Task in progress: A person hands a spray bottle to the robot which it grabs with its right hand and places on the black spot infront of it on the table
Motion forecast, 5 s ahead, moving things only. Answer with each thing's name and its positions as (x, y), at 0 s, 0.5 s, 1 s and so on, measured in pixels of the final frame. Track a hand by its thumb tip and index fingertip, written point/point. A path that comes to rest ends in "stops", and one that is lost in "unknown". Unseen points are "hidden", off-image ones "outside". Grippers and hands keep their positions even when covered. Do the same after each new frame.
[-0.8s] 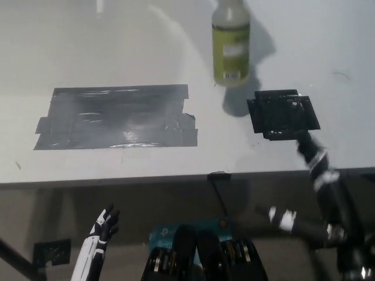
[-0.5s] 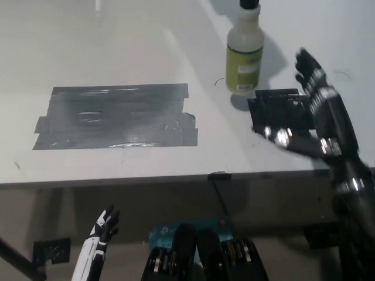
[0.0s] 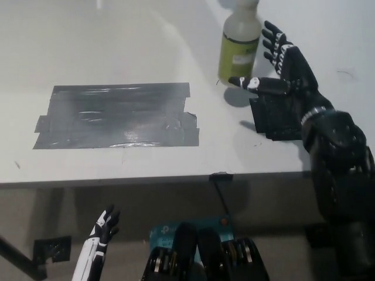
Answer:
spray bottle with green label: (242, 35) (237, 35) (228, 33) (222, 32) (237, 32) (282, 42) (297, 63) (289, 72) (284, 73) stops
left robot hand: (119, 229)/(113, 205) (119, 229)/(113, 205) (119, 225)/(113, 202) (118, 222)/(113, 198) (118, 220)/(112, 196) (116, 220)/(110, 197) stops
right robot hand: (229, 80)/(265, 22) (219, 54)/(253, 11) (206, 50)/(239, 19) (196, 46)/(228, 26) (211, 42)/(238, 26) (255, 53)/(282, 40) (271, 75)/(296, 66) (263, 87)/(290, 73) (263, 101)/(292, 72) (270, 126)/(303, 78) (285, 167)/(318, 104)

